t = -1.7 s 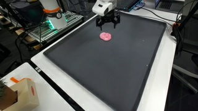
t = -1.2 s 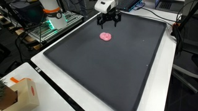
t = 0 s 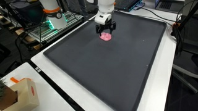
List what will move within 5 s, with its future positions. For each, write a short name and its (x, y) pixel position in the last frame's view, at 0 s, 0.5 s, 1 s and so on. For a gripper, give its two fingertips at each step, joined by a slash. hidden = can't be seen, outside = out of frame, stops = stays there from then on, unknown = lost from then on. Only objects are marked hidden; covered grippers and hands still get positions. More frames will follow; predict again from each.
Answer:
gripper: (101, 36)/(110, 33) (104, 36)/(108, 35) (106, 35)/(107, 35) (105, 35)/(109, 34) (104, 33)/(114, 30) (103, 30)/(114, 27) (102, 27)/(112, 25) (106, 27)/(112, 23) (111, 31)/(113, 27) (111, 33)/(111, 28) (112, 34)/(112, 29)

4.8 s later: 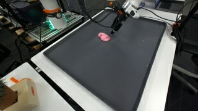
gripper: (112, 34)/(111, 28) (113, 35)/(112, 29) (112, 34)/(112, 29) (109, 35)/(113, 30) (105, 36)/(114, 31) (98, 37)/(111, 34) (92, 35)/(105, 34) (92, 35)/(103, 37) (95, 34)/(104, 37) stops

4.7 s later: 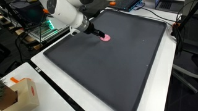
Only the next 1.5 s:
gripper: (95, 34)/(104, 37) (96, 33)/(105, 36) (97, 32)/(108, 33) (98, 32)/(110, 30)

